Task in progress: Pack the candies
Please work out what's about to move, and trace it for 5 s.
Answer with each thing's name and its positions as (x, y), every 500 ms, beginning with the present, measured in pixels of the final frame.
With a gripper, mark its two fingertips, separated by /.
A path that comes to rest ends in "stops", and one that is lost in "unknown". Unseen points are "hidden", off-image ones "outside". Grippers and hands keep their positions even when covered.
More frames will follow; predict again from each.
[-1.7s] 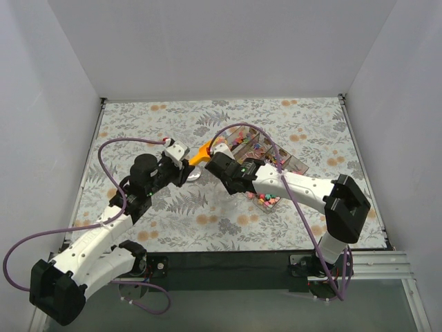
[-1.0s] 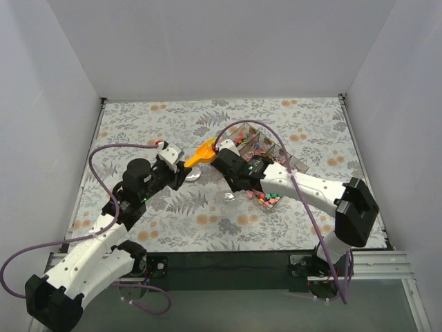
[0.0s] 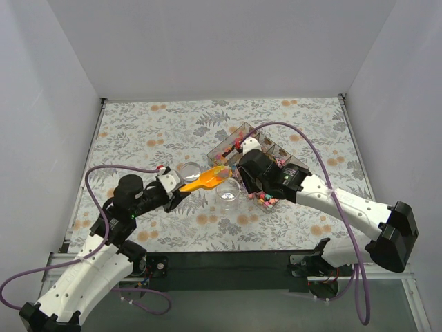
orange plastic scoop: (207, 180) (206, 186) (205, 190) (206, 191) (207, 191) (209, 191) (210, 190) (211, 189) (211, 188) (213, 189) (216, 190)
robot's left gripper: (187, 186)/(191, 191) (186, 195)/(189, 200) (185, 193)/(188, 199) (187, 191)/(188, 197) (188, 188)/(189, 195) (190, 186)/(192, 192) (195, 186)/(196, 192) (195, 181)/(196, 187) (197, 182)/(198, 189) (200, 184)/(201, 190) (201, 184)/(202, 191)
robot's right gripper: (248, 182)/(257, 177) (251, 184)/(260, 179) (251, 184)/(260, 180) (252, 185)/(261, 181) (255, 186)/(265, 181) (260, 185)/(275, 179) (266, 184)/(285, 179) (268, 184)/(288, 179) (268, 186)/(288, 180) (268, 188)/(288, 182) (268, 190)/(288, 184)

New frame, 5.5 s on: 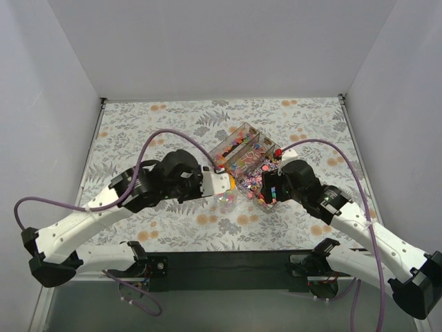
orange plastic scoop: (218, 186) (232, 183) (239, 179) (243, 181) (247, 184) (247, 185) (246, 185) (246, 186) stops
robot's left gripper: (199, 182)/(200, 189) (211, 187)/(213, 193) (219, 182)/(221, 188) (223, 184)/(225, 190) (222, 188)/(224, 196) (224, 189)/(226, 198) (226, 190)/(227, 199) (223, 194)/(224, 200) (223, 195)/(224, 201) (223, 197)/(224, 203) (226, 195)/(227, 203)
robot's right gripper: (262, 190)/(281, 184) (263, 170)/(276, 169) (259, 173)/(266, 175) (259, 174)/(262, 176) (261, 176)/(261, 176) (259, 177)/(259, 177) (259, 177)/(259, 177) (259, 178)/(259, 178) (259, 180)/(259, 180) stops

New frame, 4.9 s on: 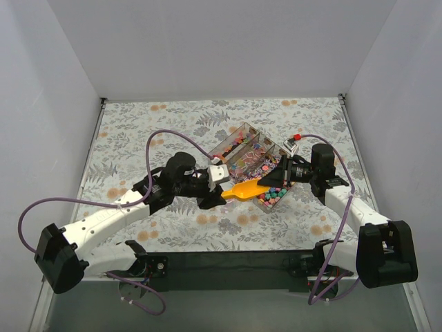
orange plastic scoop: (245, 190) (241, 183) (238, 177) (230, 165) (222, 152) (219, 150) (219, 152) (221, 150) (224, 147) (228, 145) (231, 144)
robot's left gripper: (225, 195)/(227, 203) (225, 194)/(226, 200) (223, 192)/(225, 198) (219, 181)/(222, 187) (212, 162)/(215, 167) (212, 150)/(215, 154) (211, 149)/(214, 153) (211, 151)/(214, 155) (214, 148)/(217, 153) (218, 149)/(222, 153) (224, 147)/(228, 150)
robot's right gripper: (258, 181)/(258, 181) (258, 181)/(258, 181) (258, 180)/(258, 181) (267, 166)/(271, 169) (282, 164)/(293, 165) (284, 159)/(295, 159) (282, 141)/(291, 139) (275, 148)/(282, 145) (278, 150)/(278, 150) stops

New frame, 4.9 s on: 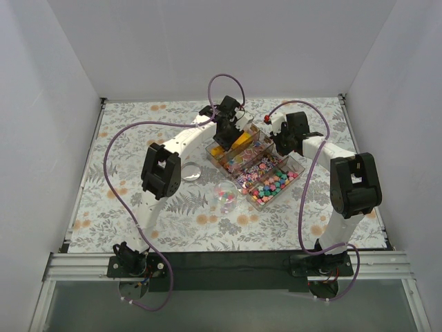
robot's left gripper: (225, 147)/(229, 150) (228, 147)/(231, 150) (223, 150)/(227, 153) (218, 149)/(222, 152) (215, 148)/(220, 151) (213, 153)/(217, 156) (219, 149)/(223, 153) (224, 146)/(228, 149) stops

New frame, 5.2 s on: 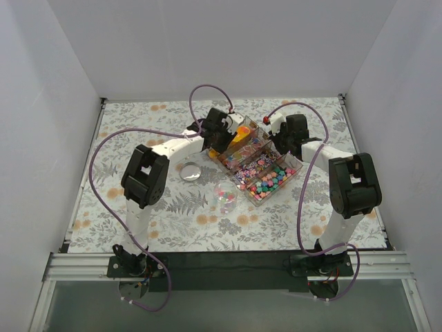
orange plastic scoop: (231, 140) (229, 139) (226, 140) (212, 155) (200, 181) (200, 189) (201, 192) hidden hidden hidden hidden
robot's left gripper: (223, 146)/(227, 149) (221, 143)/(225, 147) (214, 146)/(218, 149) (196, 162)/(199, 168) (185, 185)/(187, 190) (185, 188)/(186, 195) (184, 187)/(185, 193) (188, 187)/(189, 193) stops
robot's right gripper: (276, 145)/(276, 145) (271, 150)/(279, 143) (277, 141)/(289, 133) (272, 153)/(286, 146) (270, 166)/(283, 158) (271, 169)/(285, 162) stops

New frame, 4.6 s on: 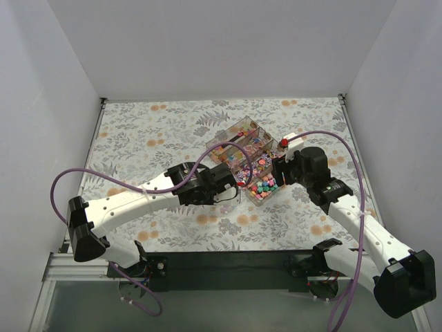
orange plastic scoop: hidden hidden (216, 182) (228, 178) (235, 180) (232, 177) (227, 156) stops
robot's left gripper: (190, 186)/(189, 193) (189, 185)/(189, 192) (199, 179)/(200, 186) (210, 181)/(212, 187) (219, 182)/(221, 188) (218, 176)/(220, 182) (216, 152)/(219, 157) stops
robot's right gripper: (272, 172)/(286, 164) (272, 172)/(286, 165) (268, 173)/(281, 166) (257, 171)/(269, 165) (252, 174)/(263, 170) (252, 170)/(264, 166) (275, 147)/(290, 143) (273, 147)/(287, 140) (268, 143)/(280, 136) (268, 139)/(272, 137) (270, 137)/(270, 137)

